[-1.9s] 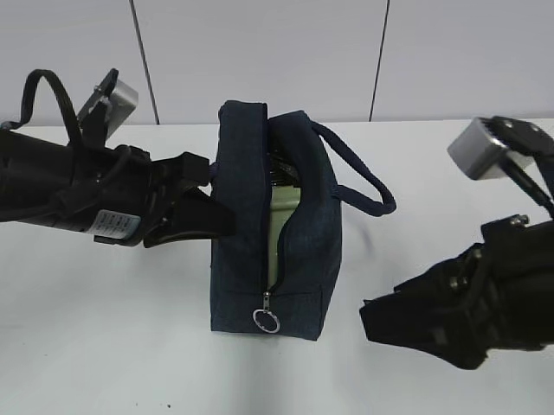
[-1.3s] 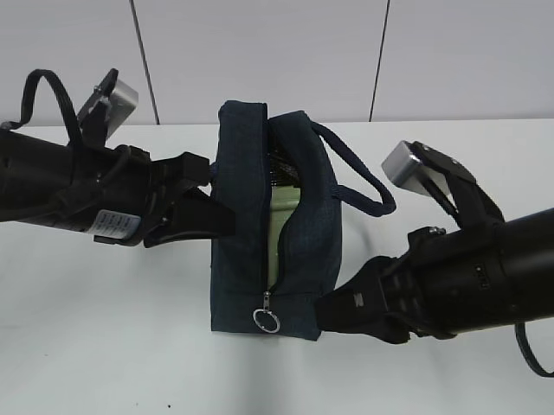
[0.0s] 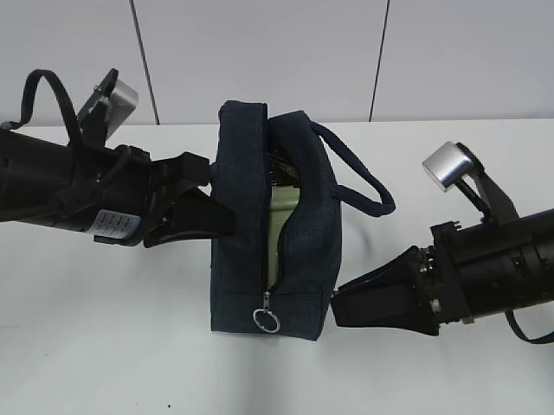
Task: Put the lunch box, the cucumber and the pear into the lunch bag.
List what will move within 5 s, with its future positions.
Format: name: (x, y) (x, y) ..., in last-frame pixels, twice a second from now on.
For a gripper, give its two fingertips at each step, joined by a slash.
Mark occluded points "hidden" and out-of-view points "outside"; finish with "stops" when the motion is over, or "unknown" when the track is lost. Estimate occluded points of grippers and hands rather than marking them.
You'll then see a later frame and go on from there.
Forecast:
robot's right gripper: (333, 309)/(339, 302) (339, 315)/(344, 302) (316, 355)/(322, 324) (306, 356)/(316, 323) (288, 354)/(300, 323) (278, 376)/(287, 346) (276, 343)/(285, 315) (254, 366)/(262, 338) (250, 360)/(258, 339) (247, 345)/(255, 324) (252, 339)/(257, 325)

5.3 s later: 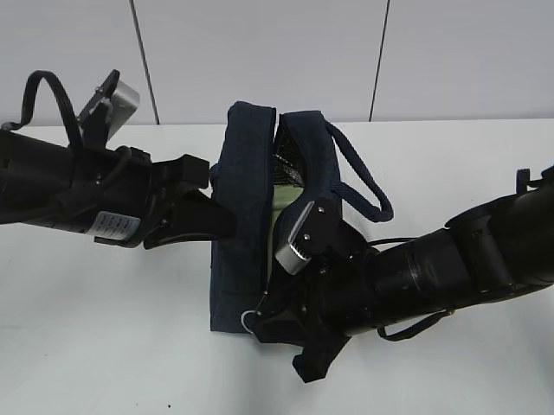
dark blue lunch bag: (276, 221) (277, 221) (275, 222) (274, 224) (274, 226) (274, 226) (274, 226) (274, 227) (275, 229) (275, 231) (276, 234)
robot's left gripper: (234, 226)/(234, 226) (234, 227)/(234, 227) (233, 229)/(233, 229) (234, 230)/(234, 230) (235, 231)/(235, 231) (236, 232)/(236, 232) (233, 237)/(244, 232) (232, 244)/(247, 239) (240, 258)/(241, 258) (240, 262)/(241, 262) (242, 273)/(242, 273)
robot's right gripper: (254, 332)/(255, 330) (255, 335)/(255, 334) (261, 334)/(261, 333) (265, 310)/(265, 310) (276, 294)/(276, 293) (282, 262)/(282, 262) (269, 214)/(269, 213) (271, 196)/(272, 196) (270, 163)/(270, 162) (272, 148)/(272, 147) (276, 119)/(276, 118)

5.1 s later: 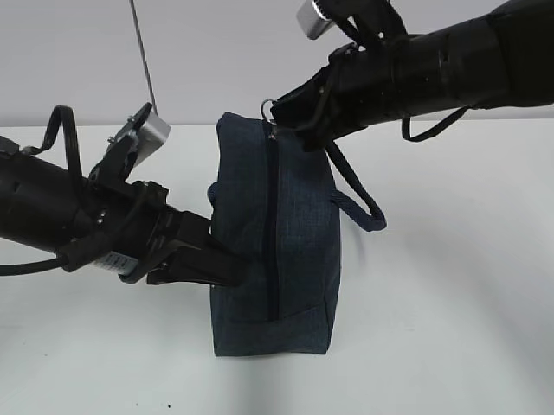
dark blue lunch bag: (276, 234) (278, 239) (279, 239) (278, 240) (276, 240) (276, 240) (276, 240) (277, 241) (278, 242) (274, 232) (261, 213)
robot's left gripper: (241, 275)/(242, 275) (243, 283)/(243, 283) (244, 284)/(244, 284) (233, 278)/(254, 269) (198, 197)/(215, 171) (185, 102)/(207, 84) (219, 140)/(243, 128) (237, 145)/(243, 142) (250, 147)/(252, 146) (262, 124)/(263, 123) (265, 102)/(267, 101)
robot's right gripper: (279, 114)/(280, 114) (277, 89)/(277, 89) (282, 96)/(282, 96) (278, 96)/(278, 96) (275, 97)/(276, 97) (275, 96)/(275, 96) (275, 96)/(275, 96) (274, 96)/(274, 96) (288, 96)/(288, 95) (309, 113)/(309, 112) (316, 118)/(316, 117)

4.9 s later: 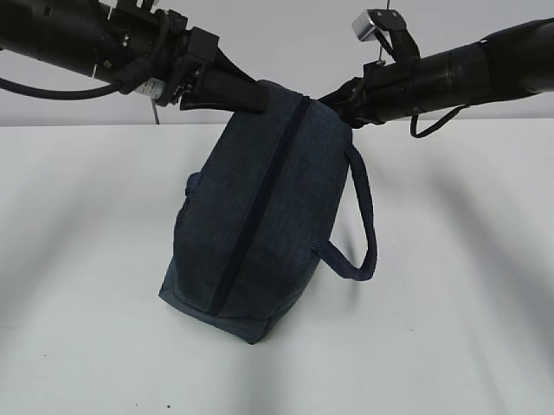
dark blue lunch bag: (261, 212) (261, 216) (260, 225) (254, 229) (240, 225) (235, 224) stops
robot's left gripper: (265, 101)/(266, 100) (265, 104)/(266, 103) (264, 116)/(266, 116) (259, 133)/(260, 132) (233, 121)/(251, 109) (185, 72)/(205, 68) (73, 51)/(102, 53) outside/(18, 17) outside outside outside
robot's right gripper: (314, 116)/(315, 116) (317, 129)/(317, 129) (318, 125)/(320, 125) (323, 111)/(337, 105) (335, 88)/(355, 79) (390, 127)/(416, 118) (439, 140)/(471, 132) (487, 78)/(528, 72) outside outside outside

